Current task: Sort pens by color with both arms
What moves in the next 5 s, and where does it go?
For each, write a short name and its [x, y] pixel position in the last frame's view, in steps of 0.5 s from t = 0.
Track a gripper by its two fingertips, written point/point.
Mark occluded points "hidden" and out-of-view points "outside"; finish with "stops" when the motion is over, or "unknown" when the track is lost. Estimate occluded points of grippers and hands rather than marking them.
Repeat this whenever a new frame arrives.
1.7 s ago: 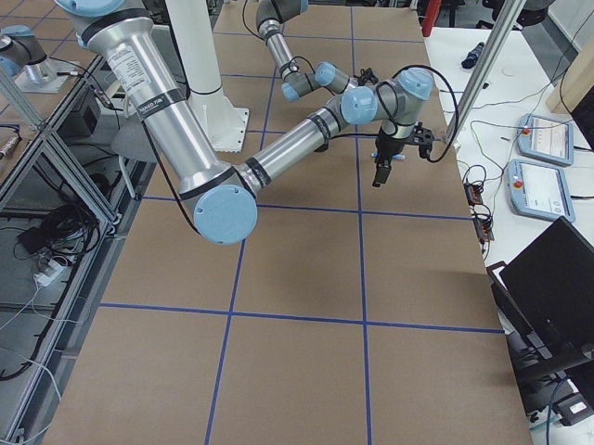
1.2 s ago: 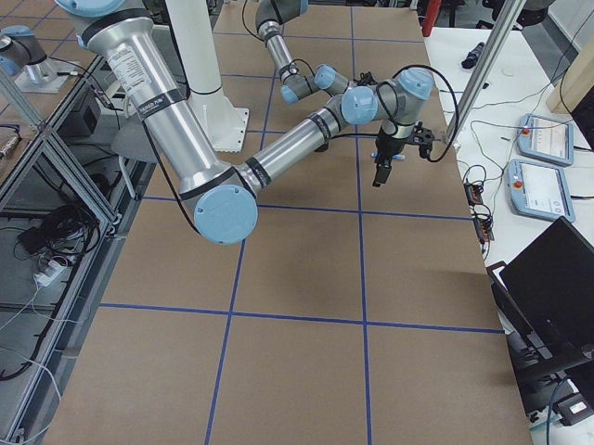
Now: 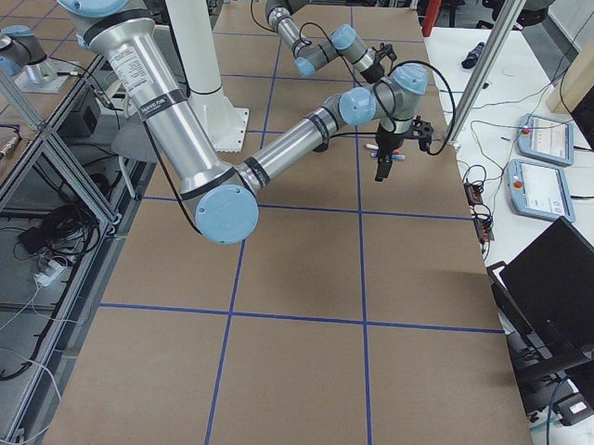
robot's left gripper: [394, 95]/[397, 105] [397, 74]/[402, 83] [401, 57]/[405, 65] [391, 50]/[396, 56] [382, 48]/[386, 54] stops
robot's right gripper: [379, 158]/[378, 180] [375, 156]/[372, 179] [366, 141]/[362, 164] [353, 123]/[345, 143] [350, 114]/[339, 131] [339, 116]/[329, 131] [332, 118]/[324, 133] [330, 122]/[322, 137] [328, 125]/[322, 137] [325, 128]/[321, 138] [323, 128]/[320, 137]

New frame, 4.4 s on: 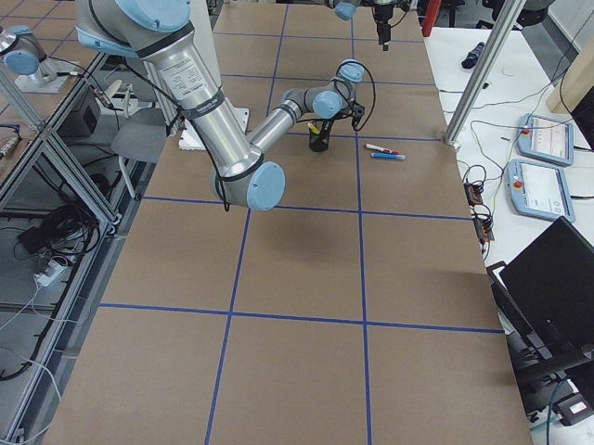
green highlighter: [319, 136] [319, 136] [318, 135] [322, 132] [343, 124] [363, 115] [381, 109] [386, 116] [391, 121] stops
robot's right gripper: [326, 127]/[321, 138] [324, 128]/[319, 138] [322, 130]/[320, 134] [325, 123]/[324, 126] [341, 109]/[340, 113] [364, 101]/[364, 105] [380, 98]/[379, 101] [385, 105]/[384, 109] [385, 113]/[385, 116] [382, 115]/[382, 118] [384, 118]/[384, 121]

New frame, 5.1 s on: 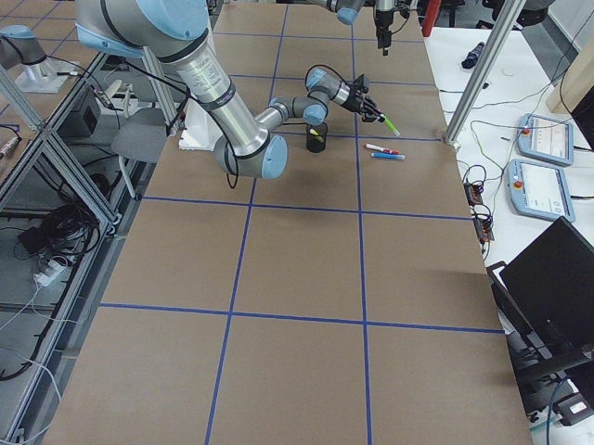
green highlighter: [390, 125] [383, 131] [377, 136] stops
robot's left gripper: [380, 51]/[385, 57] [380, 51]/[384, 58] [380, 51]/[385, 58] [385, 50]/[390, 57] [384, 51]/[392, 59] [364, 66]/[376, 75] [341, 89]/[354, 99] [322, 104]/[333, 116] [309, 115]/[318, 126] [309, 120]/[317, 131] [310, 126]/[317, 135]
robot's right gripper: [384, 118]/[384, 121] [384, 118]/[385, 121] [383, 105]/[383, 118] [390, 86]/[391, 104] [403, 99]/[404, 119] [417, 117]/[413, 139] [419, 123]/[415, 145] [419, 124]/[415, 146] stops

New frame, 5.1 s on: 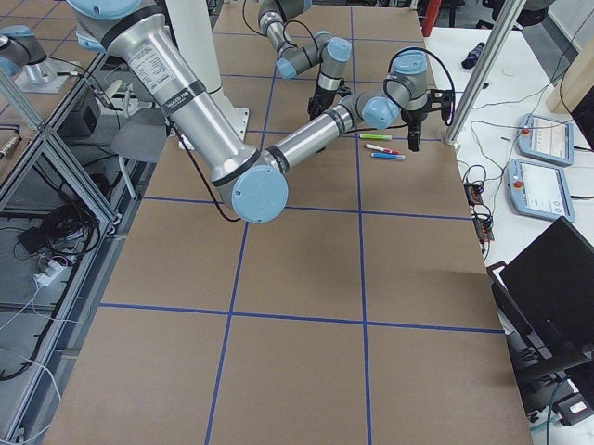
yellow highlighter: hidden hidden hidden hidden hidden hidden hidden hidden hidden [327, 107] [350, 98]
robot's left gripper: [310, 127]/[316, 136] [310, 130]/[314, 136] [309, 131]/[312, 136] [309, 131]/[312, 136] [309, 131]/[312, 136] [309, 132]/[311, 135] [309, 129]/[311, 132] [304, 119]/[306, 121] [300, 108]/[302, 111] [311, 102]/[313, 104] [338, 92]/[339, 94]

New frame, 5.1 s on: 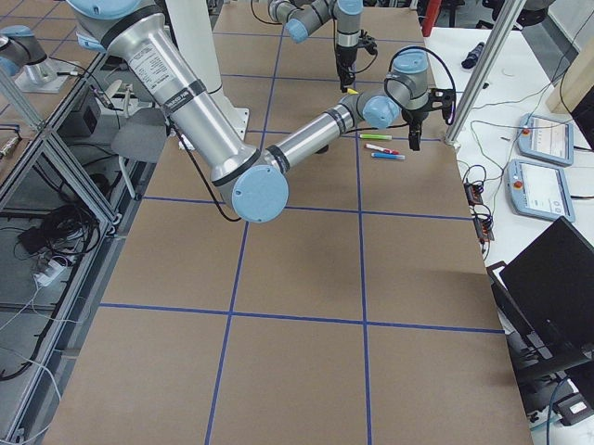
yellow highlighter: [356, 95] hidden hidden hidden [387, 119] [386, 120] [385, 123] stops
robot's left gripper: [343, 91]/[344, 94] [360, 99]/[361, 102] [368, 112]/[368, 114] [372, 114]/[373, 116] [373, 118]/[373, 121] [370, 121]/[370, 125] [373, 112]/[373, 124] [386, 82]/[388, 92] [391, 33]/[390, 44] [374, 3]/[376, 12] outside
robot's right gripper: [419, 127]/[417, 149] [419, 126]/[416, 149] [418, 126]/[416, 148] [418, 126]/[416, 148] [418, 126]/[416, 149] [418, 126]/[416, 149] [419, 125]/[417, 148] [424, 129]/[422, 151] [428, 146]/[428, 169] [421, 186]/[421, 214] [403, 220]/[401, 250]

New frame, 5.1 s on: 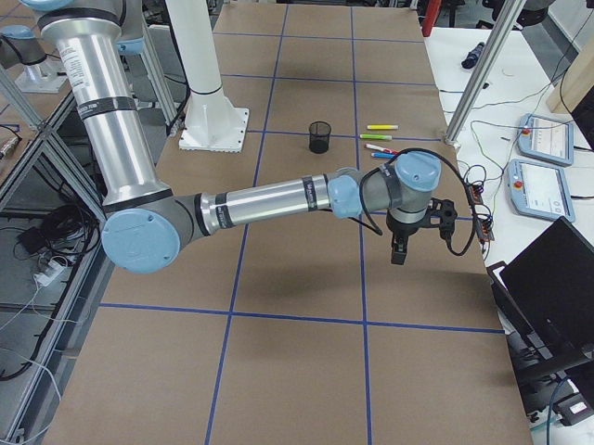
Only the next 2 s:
robot's left gripper: outside outside outside/[348, 0] stops
robot's right gripper: [398, 228]/[396, 258] [371, 256]/[367, 287] [360, 259]/[353, 289] [358, 259]/[352, 289] [347, 271]/[338, 301]

